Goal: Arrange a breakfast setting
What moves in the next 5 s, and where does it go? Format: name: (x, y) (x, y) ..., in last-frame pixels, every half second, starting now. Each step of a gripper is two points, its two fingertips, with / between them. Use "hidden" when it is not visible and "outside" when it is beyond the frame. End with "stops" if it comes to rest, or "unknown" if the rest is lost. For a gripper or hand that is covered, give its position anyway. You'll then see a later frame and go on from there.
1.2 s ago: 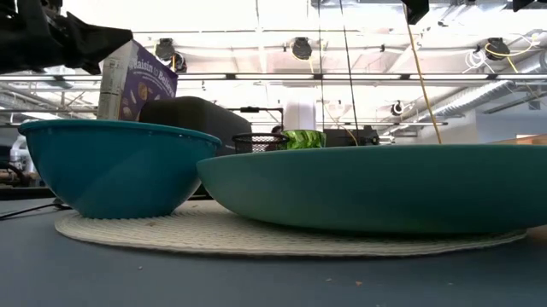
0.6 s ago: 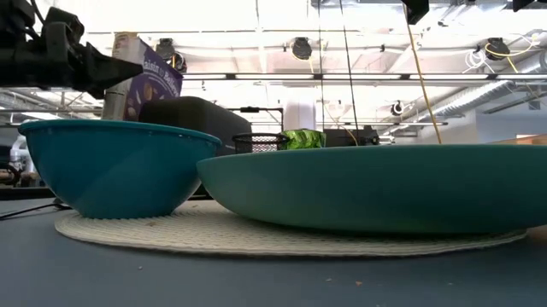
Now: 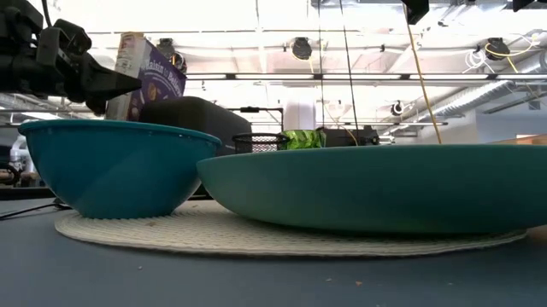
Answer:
robot's left gripper: (141, 87)/(141, 87) (138, 82)/(138, 82) (129, 73)/(129, 73) stops
robot's right gripper: outside outside outside outside (397, 5)/(396, 6) (423, 38)/(422, 38) (433, 58)/(433, 58) (437, 59)/(437, 59) (422, 56)/(422, 56) (420, 81)/(420, 81) (420, 96)/(420, 96)

